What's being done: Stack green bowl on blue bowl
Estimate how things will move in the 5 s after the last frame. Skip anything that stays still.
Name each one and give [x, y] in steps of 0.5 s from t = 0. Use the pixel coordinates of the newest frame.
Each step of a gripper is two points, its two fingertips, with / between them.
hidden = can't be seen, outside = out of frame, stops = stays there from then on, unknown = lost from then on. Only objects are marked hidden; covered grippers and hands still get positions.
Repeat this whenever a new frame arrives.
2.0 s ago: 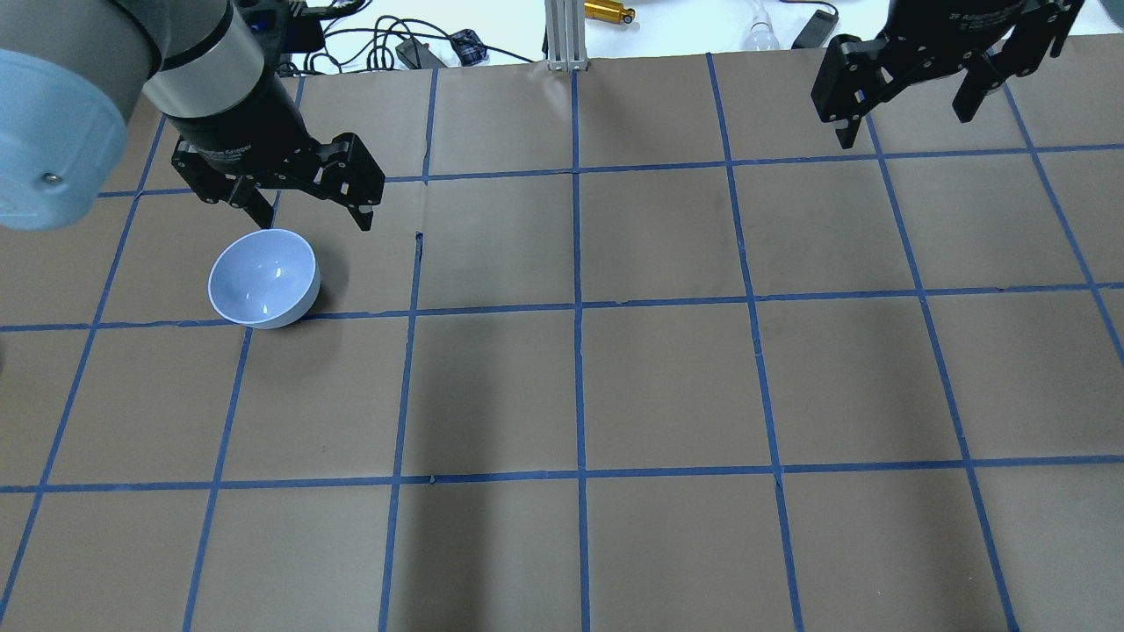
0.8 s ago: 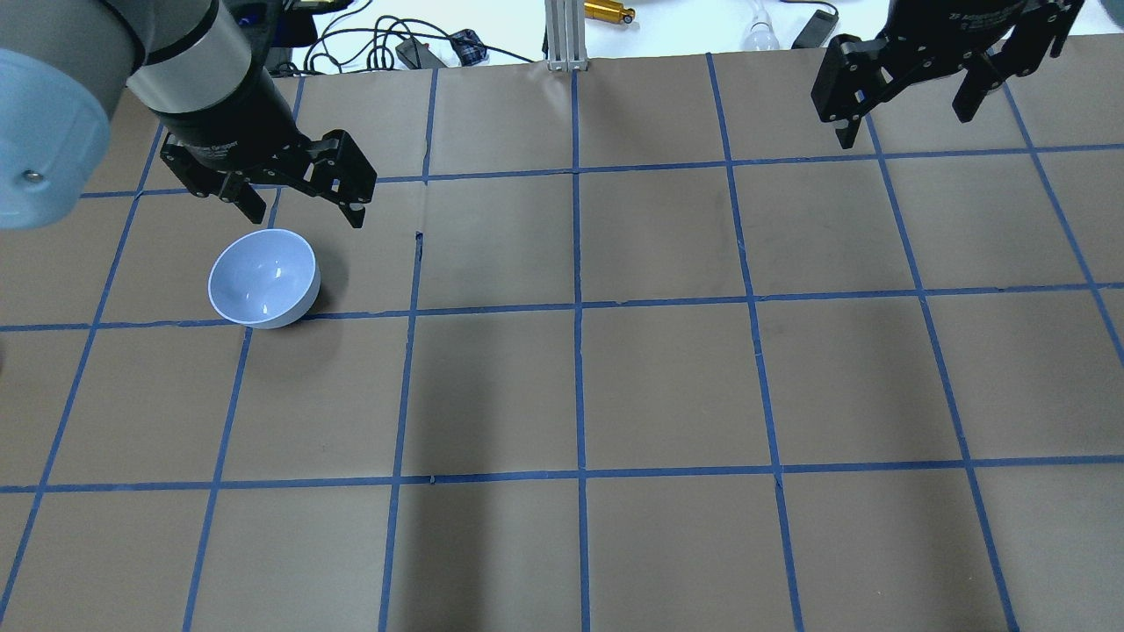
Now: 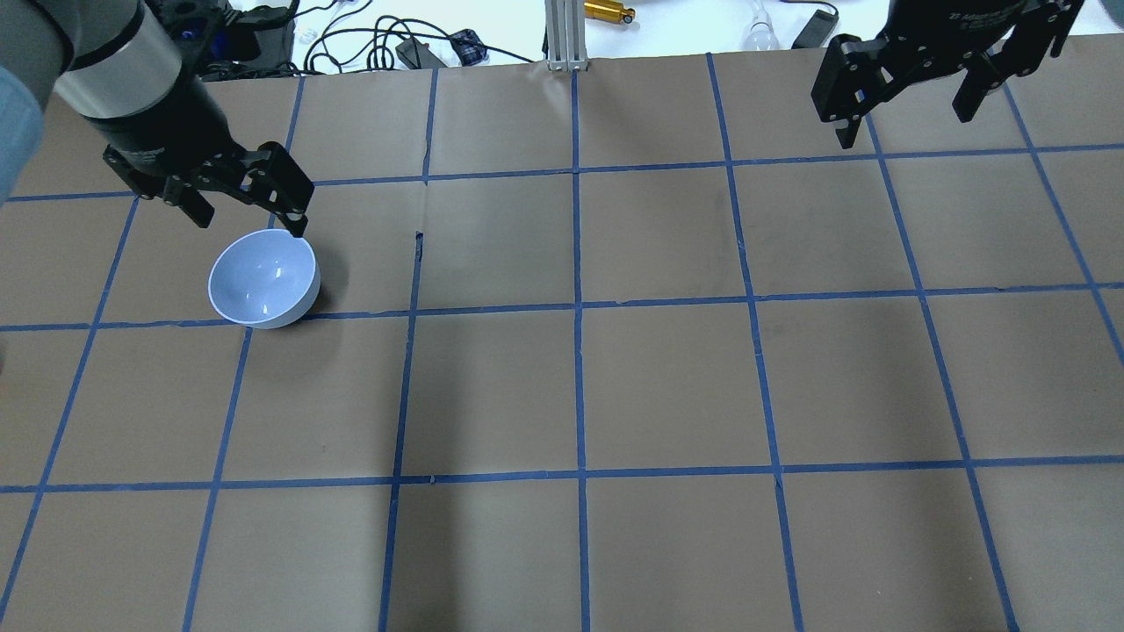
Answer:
robot's left gripper: [214, 222]/[300, 231] [87, 235]/[157, 254] outside/[26, 304] outside outside outside outside outside outside outside outside

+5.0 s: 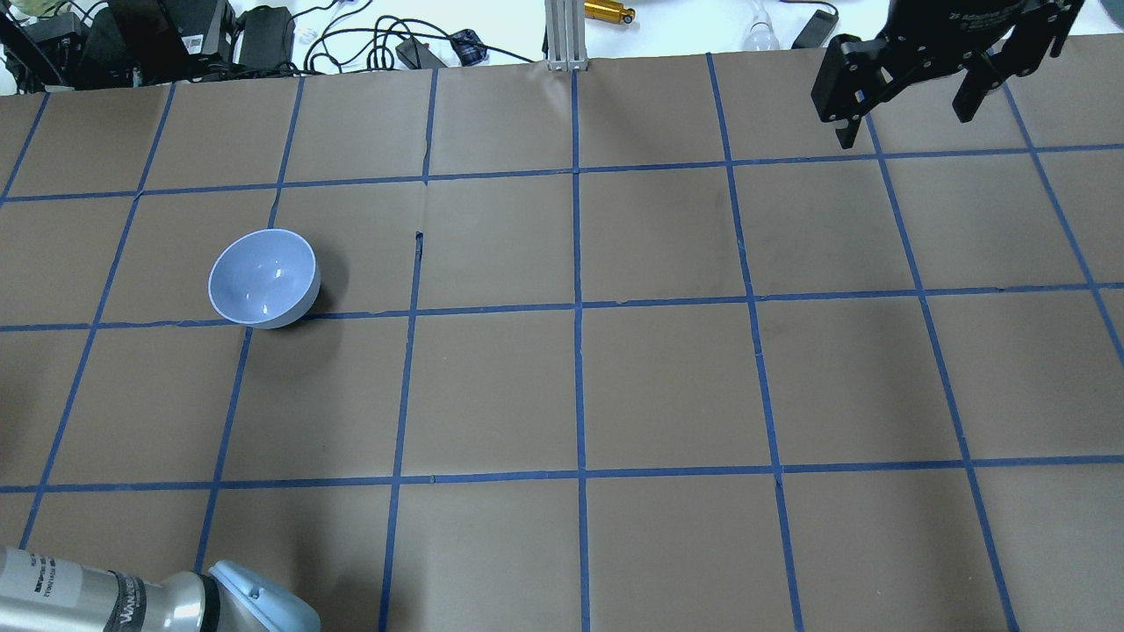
green bowl: hidden hidden hidden hidden hidden hidden [26, 286] [110, 254] [211, 239] [244, 230] [249, 235]
robot's left gripper: outside outside outside outside outside outside outside [101, 307]/[100, 311] [200, 296]/[200, 300] [234, 287]/[234, 290] [237, 290]/[237, 293]

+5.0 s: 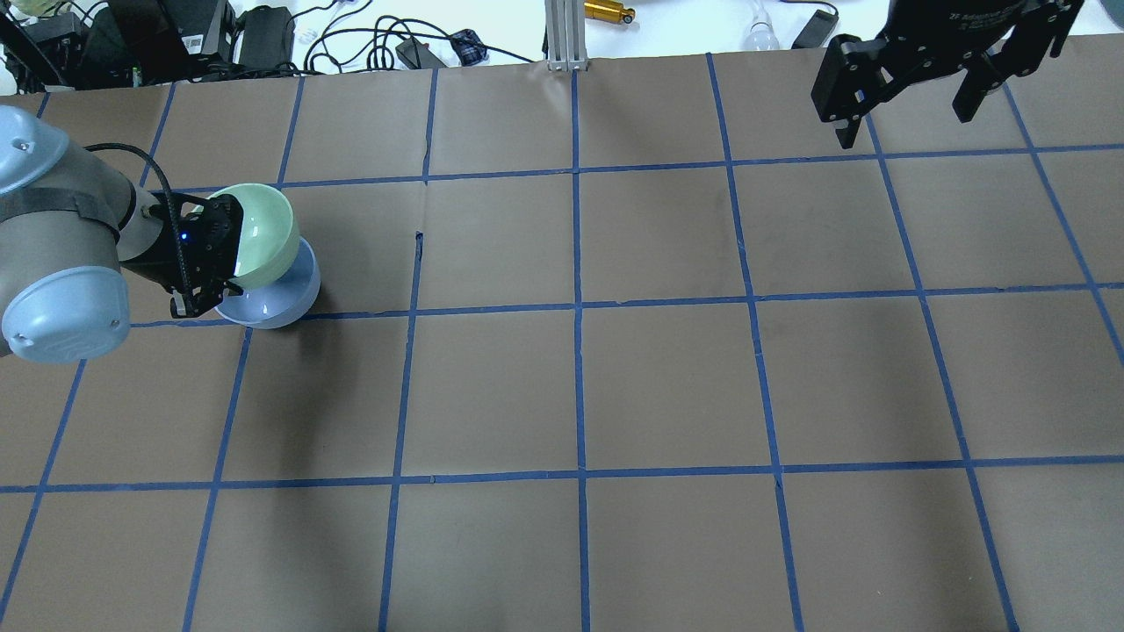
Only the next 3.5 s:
green bowl: [249, 235] [262, 271] stops
robot's left gripper: [237, 290]/[237, 294] [233, 260]/[230, 305] [245, 218]/[256, 283] [248, 200]/[281, 256] [276, 216]/[332, 258] [259, 240]/[337, 259] [271, 247]/[358, 252] [261, 228]/[351, 231]

